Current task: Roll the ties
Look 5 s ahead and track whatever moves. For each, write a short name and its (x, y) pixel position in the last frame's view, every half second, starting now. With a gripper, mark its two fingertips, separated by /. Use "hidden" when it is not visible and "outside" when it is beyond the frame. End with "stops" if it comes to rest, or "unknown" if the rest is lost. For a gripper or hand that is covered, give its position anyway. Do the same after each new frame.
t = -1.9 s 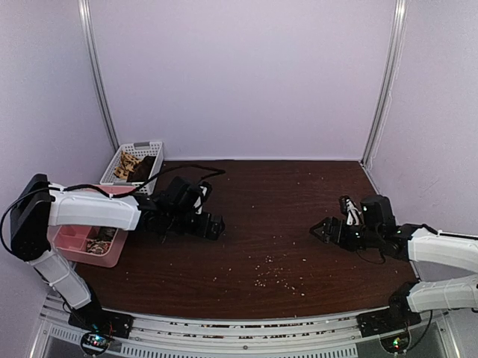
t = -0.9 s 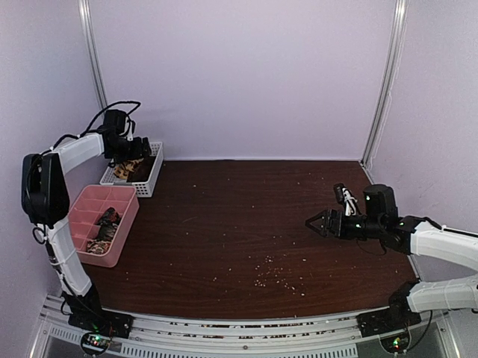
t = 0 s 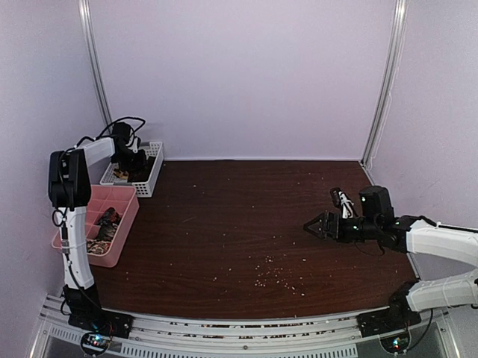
dark red patterned tie: (142, 169) (143, 169) (155, 136) (186, 121) (229, 160) (223, 221) (204, 232) (203, 233) (203, 233) (211, 229) (244, 186)
robot's left gripper: (143, 169)/(149, 168) (148, 173)/(148, 173) (143, 108)/(143, 108) (177, 36)/(177, 36) (237, 98)/(237, 98) (207, 187)/(207, 187) (168, 196)/(184, 206) (236, 186)/(249, 202) (252, 206)/(265, 221) (266, 210)/(266, 210) (295, 92)/(295, 93)
robot's right gripper: (304, 228)/(321, 231) (304, 228)/(321, 231) (306, 223)/(322, 227) (309, 220)/(323, 224) (311, 220)/(325, 223) (310, 222)/(324, 226) (307, 225)/(322, 229) (308, 228)/(323, 232) (311, 229)/(326, 233) (315, 230)/(330, 234) (317, 231)/(332, 235)

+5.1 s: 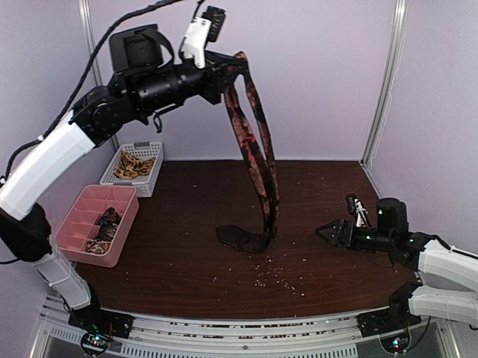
dark red patterned tie: (256, 170) (207, 227) (202, 233) (202, 234) (256, 213) (289, 204) (257, 226) (246, 234) (246, 236) (240, 237) (259, 242)
robot's left gripper: (247, 63)/(247, 63) (167, 130)/(167, 130) (170, 145)/(170, 145) (170, 149)/(170, 150) (179, 155)/(179, 155) (225, 197)/(225, 197) (182, 184)/(183, 184) (172, 186)/(172, 186) (155, 197)/(159, 197) (164, 199)/(185, 205) (224, 213)/(235, 225)
robot's right gripper: (316, 232)/(331, 236) (290, 233)/(307, 232) (243, 252)/(265, 242) (240, 254)/(254, 249) (293, 219)/(293, 219) (355, 191)/(358, 190) (296, 247)/(302, 234) (307, 238)/(322, 225) (307, 227)/(318, 224) (284, 233)/(292, 235) (314, 235)/(321, 240)

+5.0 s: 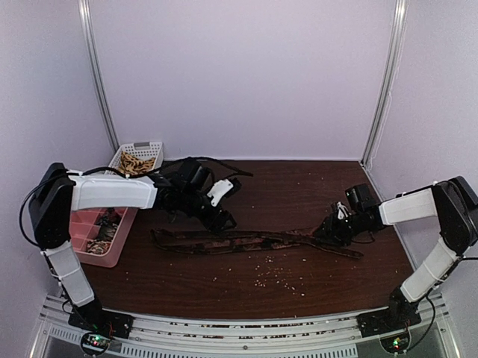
dark red patterned tie: (258, 242) (261, 242) (258, 242) (247, 245) (241, 246) (241, 246) (240, 246) (241, 246) (242, 246) (249, 247) (249, 247)
robot's left gripper: (224, 213)/(235, 225) (244, 222)/(249, 233) (246, 234)/(248, 239) (235, 240)/(235, 240) (215, 239)/(215, 239) (204, 240)/(204, 240) (204, 240)/(204, 240) (204, 240)/(204, 240) (208, 241)/(208, 241) (210, 249)/(212, 252) (205, 240)/(216, 253)
robot's right gripper: (314, 235)/(321, 240) (322, 228)/(330, 232) (316, 234)/(324, 238) (315, 232)/(323, 237) (315, 233)/(323, 237) (320, 234)/(328, 239) (323, 235)/(331, 240) (325, 246)/(325, 246) (328, 235)/(328, 235) (331, 239)/(332, 239) (329, 225)/(337, 229)

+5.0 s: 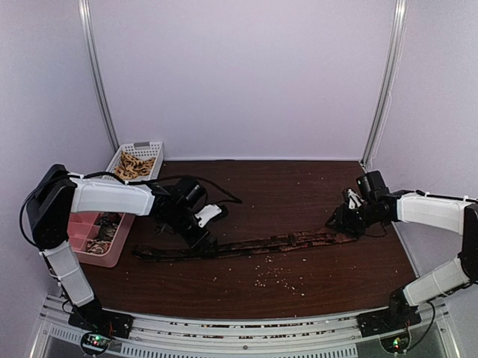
dark red patterned tie: (249, 247) (250, 247) (266, 245) (289, 245) (289, 245) (302, 240) (314, 238) (326, 236) (329, 235) (322, 233) (309, 233)
robot's left gripper: (204, 238)/(217, 253) (187, 207)/(209, 222) (172, 195)/(198, 206) (175, 195)/(201, 206) (177, 196)/(203, 207) (181, 199)/(206, 211) (190, 201)/(213, 213) (236, 231)/(251, 249) (246, 244)/(254, 260) (238, 241)/(240, 247) (216, 228)/(220, 242)
robot's right gripper: (326, 225)/(334, 229) (269, 237)/(277, 239) (294, 241)/(302, 245) (302, 226)/(314, 229) (251, 244)/(263, 247) (274, 241)/(285, 247) (306, 234)/(316, 241) (307, 211)/(318, 217) (328, 188)/(342, 202) (327, 184)/(339, 199) (321, 174)/(339, 179)

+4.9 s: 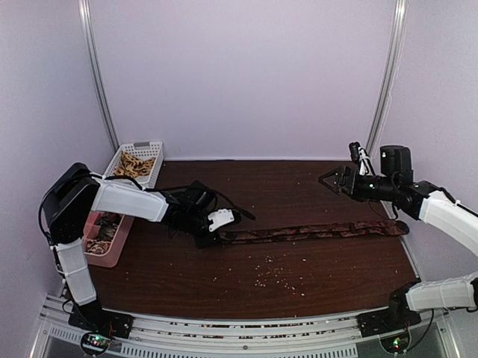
dark red patterned tie: (309, 233) (309, 233) (309, 233) (309, 233) (309, 233) (309, 233) (309, 233) (309, 233) (310, 233) (314, 233) (319, 235)
robot's left gripper: (218, 233)/(221, 243) (246, 202)/(255, 226) (279, 211)/(288, 232) (289, 228)/(294, 243) (291, 233)/(293, 240) (255, 204)/(266, 230) (198, 206)/(218, 223) (197, 208)/(216, 227) (179, 194)/(204, 207) (179, 185)/(204, 200) (220, 234)/(229, 252)
robot's right gripper: (319, 179)/(336, 186) (314, 169)/(330, 174) (326, 160)/(340, 166) (331, 160)/(344, 167) (333, 170)/(349, 176) (324, 179)/(341, 184) (262, 210)/(277, 213) (239, 228)/(253, 232) (249, 234)/(264, 238) (263, 233)/(277, 237) (273, 236)/(287, 240)

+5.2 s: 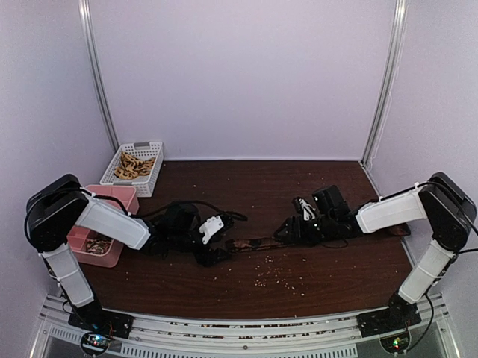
robot's left gripper: (222, 239)/(230, 256) (226, 244)/(231, 256) (225, 242)/(232, 256) (229, 243)/(233, 252) (243, 233)/(245, 238) (253, 233)/(255, 238) (258, 235)/(260, 240) stops
robot's right gripper: (274, 236)/(288, 240) (260, 231)/(266, 233) (259, 245)/(261, 245) (258, 244)/(259, 245) (253, 247)/(255, 247) (254, 248)/(258, 249) (259, 230)/(267, 234) (252, 234)/(258, 237) stops

